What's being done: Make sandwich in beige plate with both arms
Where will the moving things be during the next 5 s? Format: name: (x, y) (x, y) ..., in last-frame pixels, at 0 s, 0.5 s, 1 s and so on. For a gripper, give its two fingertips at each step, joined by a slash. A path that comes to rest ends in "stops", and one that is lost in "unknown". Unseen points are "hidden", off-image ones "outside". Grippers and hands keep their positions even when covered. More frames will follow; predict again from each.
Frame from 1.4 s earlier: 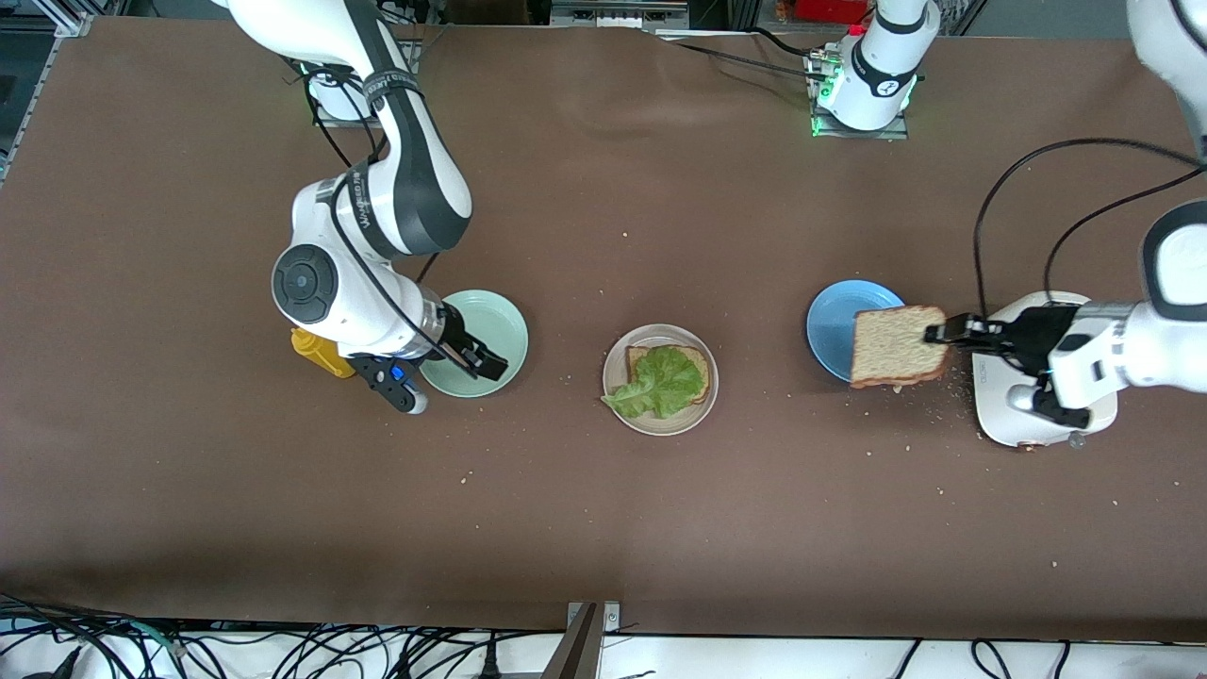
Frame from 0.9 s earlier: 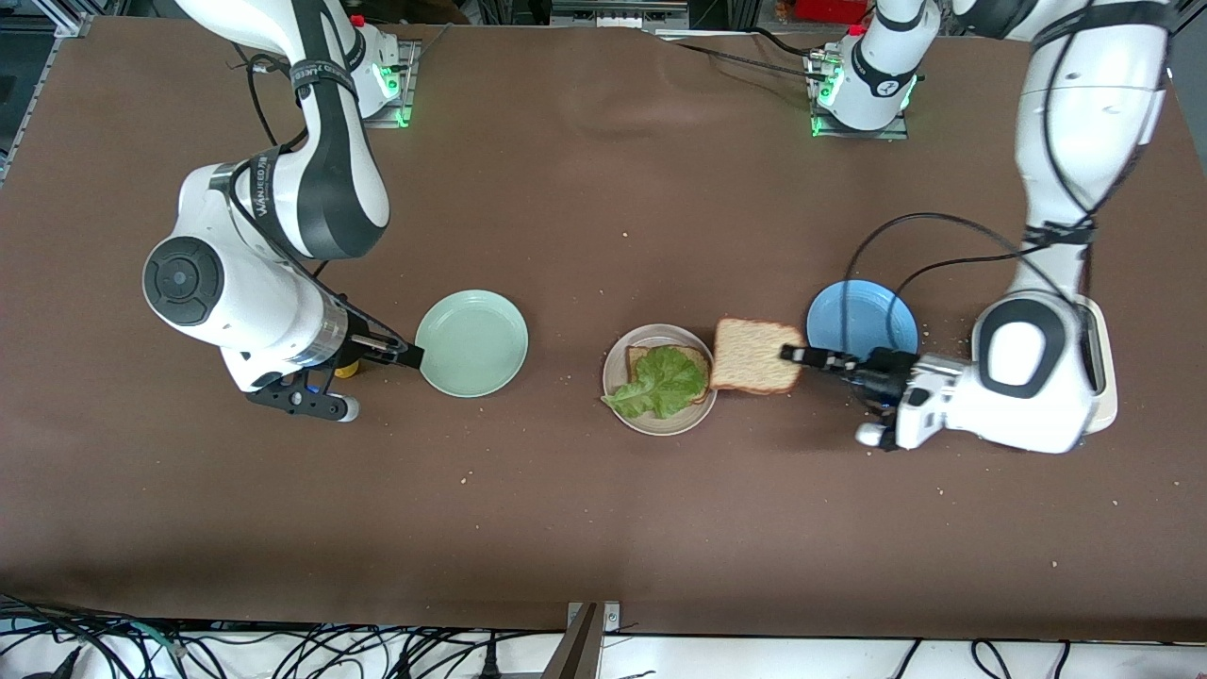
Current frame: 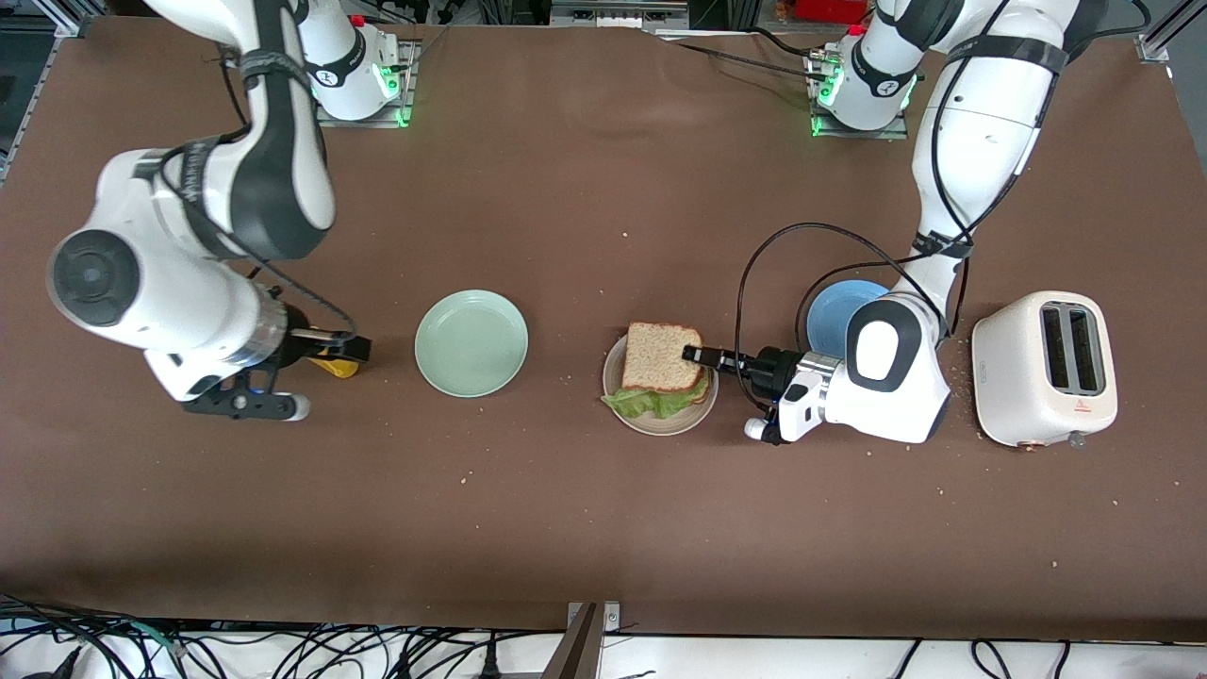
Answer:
robot's left gripper: (682, 352)/(684, 352) (676, 361)/(678, 362) (673, 363)/(685, 366) (699, 376)/(727, 379) (788, 399)/(824, 400) (912, 372)/(964, 376) (976, 328)/(1040, 333) (1006, 303)/(1074, 305) (1014, 254)/(1084, 258) (1029, 237)/(1107, 243) (1027, 247)/(1103, 250)
robot's right gripper: (294, 352)/(356, 356) (199, 349)/(266, 347) (140, 348)/(206, 347) (170, 366)/(234, 364) (186, 368)/(251, 364) stops

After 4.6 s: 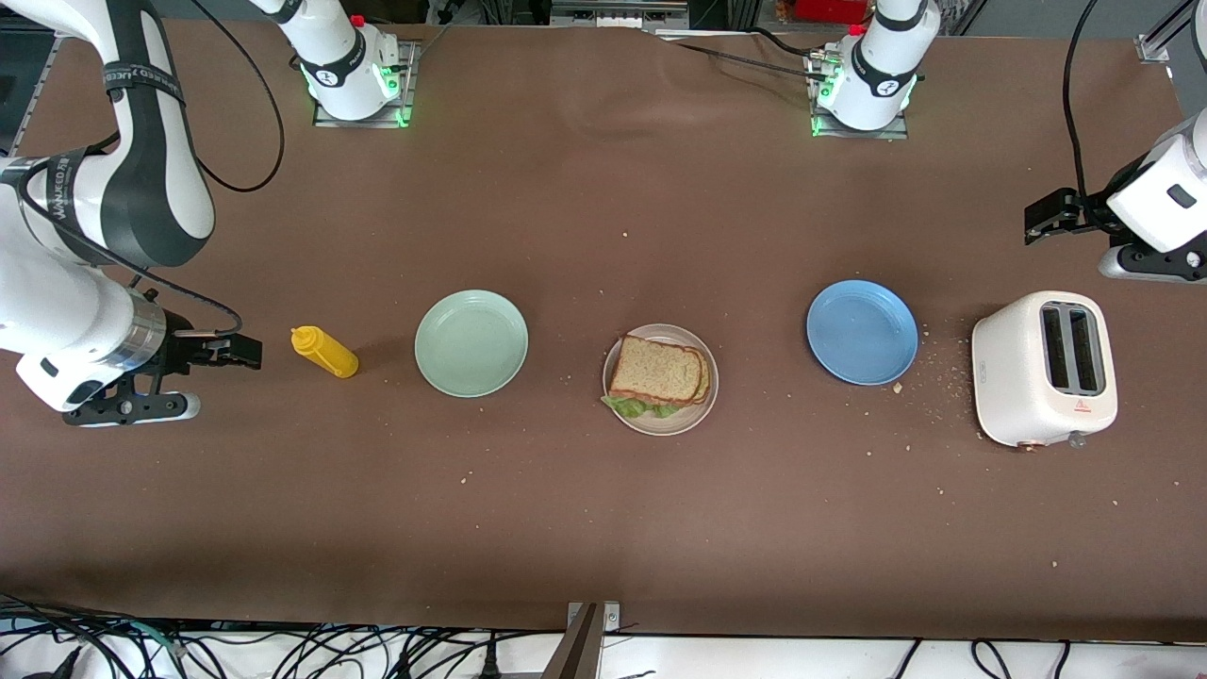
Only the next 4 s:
robot's left gripper: (1029, 237)/(1108, 243) (1028, 248)/(1103, 251) (1034, 252)/(1110, 254) (1036, 257)/(1111, 258) (1026, 259)/(1101, 262) (1030, 260)/(1106, 263) (1015, 263)/(1090, 267) stops

